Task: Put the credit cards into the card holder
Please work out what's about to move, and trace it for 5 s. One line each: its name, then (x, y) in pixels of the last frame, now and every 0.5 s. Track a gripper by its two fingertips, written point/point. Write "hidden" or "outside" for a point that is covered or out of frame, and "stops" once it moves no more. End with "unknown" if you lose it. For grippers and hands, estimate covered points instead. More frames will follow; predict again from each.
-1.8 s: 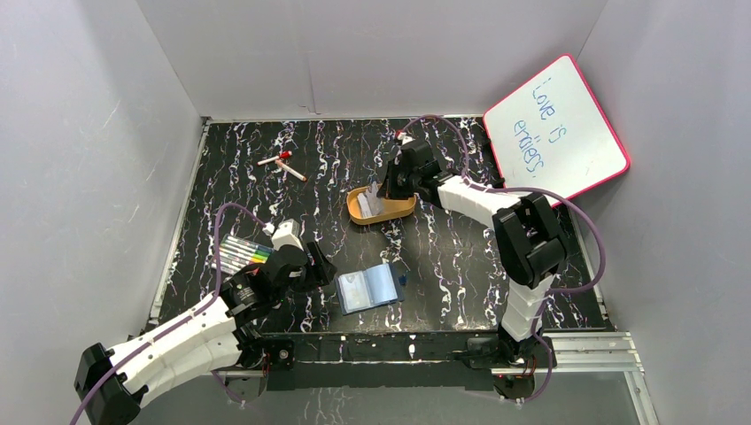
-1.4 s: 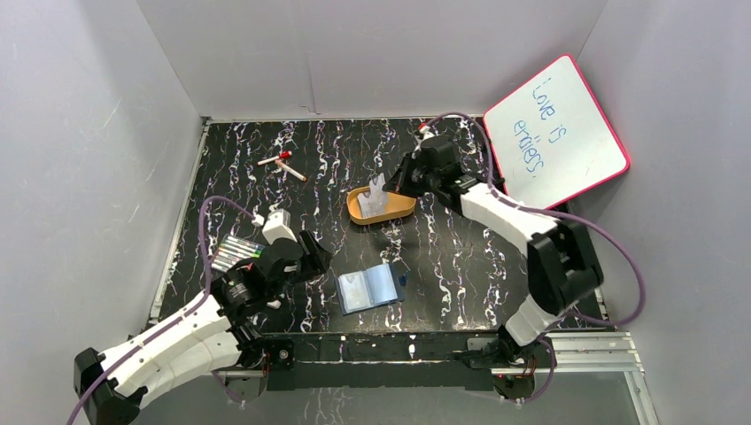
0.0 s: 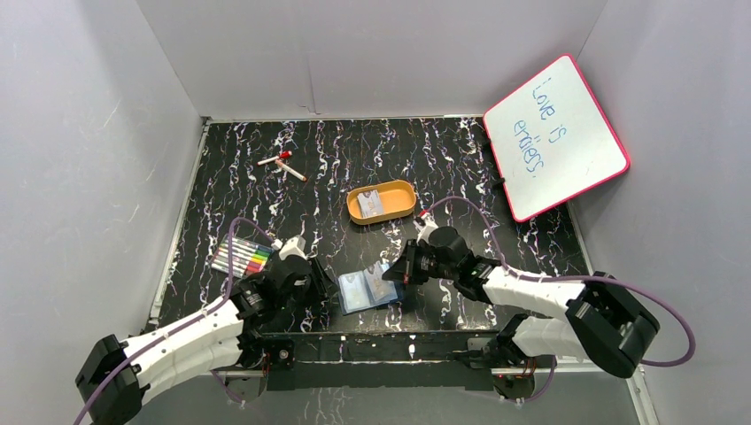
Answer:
silver credit card: (379, 281) (378, 282) (377, 283) (377, 283) (377, 283) (377, 283) (376, 283) (373, 285) (371, 286) (368, 287) (365, 290)
robot's right gripper: (383, 275)/(383, 275) (383, 278)/(383, 278) (380, 279)/(380, 279) (379, 281)/(379, 281) (383, 278)/(383, 278) (381, 279)/(381, 279) (380, 282)/(380, 282) (376, 283)/(376, 283) (376, 283)/(376, 283) (374, 282)/(374, 282) (369, 286)/(369, 286)

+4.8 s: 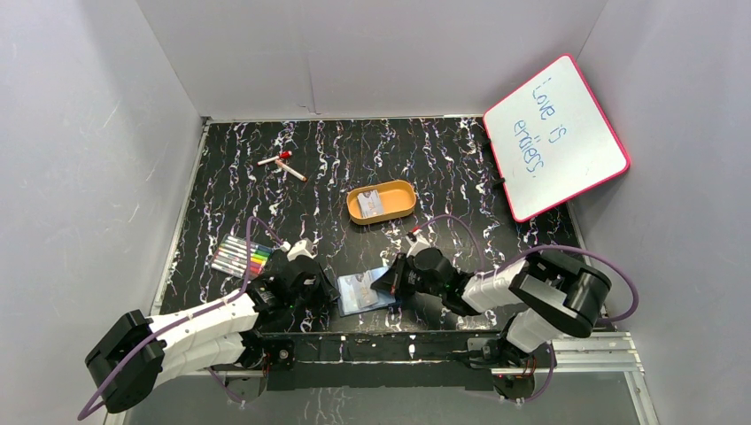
silver credit card: (366, 289) (363, 291) (358, 292) (353, 293) (350, 294) (351, 294) stops
robot's left gripper: (335, 294)/(338, 293) (335, 294)/(338, 293) (336, 294)/(339, 293) (335, 292)/(338, 292) (333, 293)/(335, 292) (318, 289)/(336, 282) (317, 274)/(340, 267) (342, 285)/(350, 284) (340, 291)/(345, 290) (338, 286)/(344, 285) (322, 270)/(343, 265)
robot's right gripper: (372, 285)/(372, 285) (364, 287)/(369, 288) (357, 291)/(364, 291) (351, 293)/(360, 292) (345, 293)/(360, 291) (346, 280)/(370, 273) (361, 274)/(383, 266) (387, 291)/(398, 289) (385, 286)/(396, 285) (385, 280)/(398, 279) (385, 207)/(407, 208)

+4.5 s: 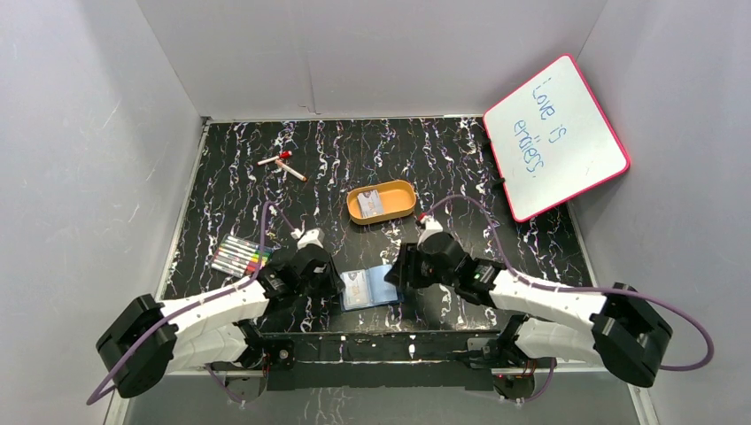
silver credit card: (370, 204) (370, 204) (370, 204) (370, 204) (371, 204) (373, 203) (375, 200) (377, 192) (386, 185) (397, 224) (407, 275)
robot's left gripper: (337, 285)/(344, 284) (321, 270)/(342, 265) (314, 273)/(336, 267) (314, 273)/(336, 268) (314, 274)/(336, 268) (314, 274)/(336, 268) (314, 274)/(336, 268) (314, 273)/(336, 268) (311, 255)/(332, 247) (333, 248)/(352, 243) (328, 284)/(346, 278)
robot's right gripper: (385, 275)/(399, 274) (383, 202)/(405, 203) (376, 193)/(393, 194) (373, 201)/(388, 201) (376, 200)/(383, 200) (381, 198)/(384, 198) (383, 193)/(383, 193) (384, 190)/(384, 190) (394, 180)/(394, 180) (415, 212)/(415, 212) (412, 268)/(412, 268)

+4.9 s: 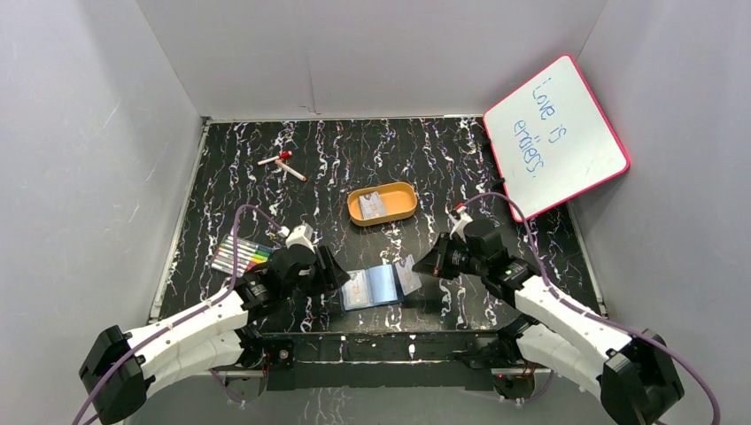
silver credit card: (407, 275) (402, 277) (401, 278) (401, 279) (402, 279) (399, 284) (396, 284) (388, 288) (380, 291) (378, 289) (375, 282)
robot's right gripper: (414, 266)/(414, 266) (406, 271)/(406, 271) (407, 268)/(407, 268) (406, 273)/(406, 273) (408, 273)/(408, 273) (401, 277)/(401, 277) (397, 277)/(397, 277) (391, 280)/(391, 280) (379, 283)/(379, 283) (379, 282)/(379, 282) (380, 275)/(380, 275)

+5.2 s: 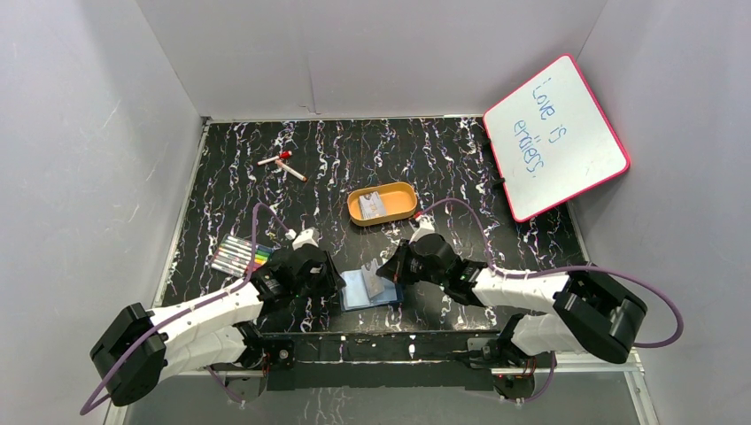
silver credit card: (372, 278) (374, 280) (374, 281) (373, 282) (372, 285) (370, 288) stops
robot's right gripper: (378, 271)/(378, 271) (381, 273)/(381, 273) (379, 273)/(379, 273) (379, 275)/(379, 275) (376, 277)/(376, 277) (376, 280)/(376, 280) (372, 286)/(372, 286) (370, 287)/(370, 287) (376, 286)/(376, 286) stops

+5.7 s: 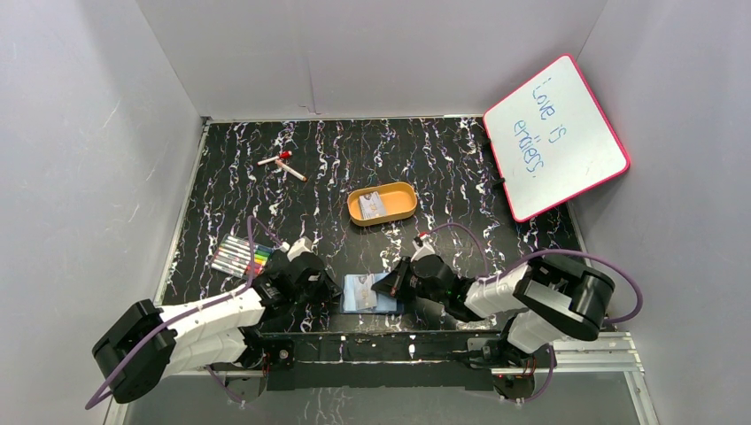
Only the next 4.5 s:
robot's left gripper: (339, 290)/(341, 289) (340, 290)/(342, 289) (340, 290)/(341, 289) (339, 290)/(341, 289) (332, 290)/(334, 289) (320, 277)/(334, 270) (318, 270)/(334, 265) (319, 272)/(335, 267) stops
robot's right gripper: (373, 286)/(373, 286) (372, 286)/(372, 286) (365, 284)/(372, 287) (357, 288)/(368, 290) (359, 285)/(374, 286) (381, 249)/(396, 249) (384, 193)/(400, 194) (376, 198)/(393, 198) (375, 201)/(389, 201) (380, 200)/(385, 200)

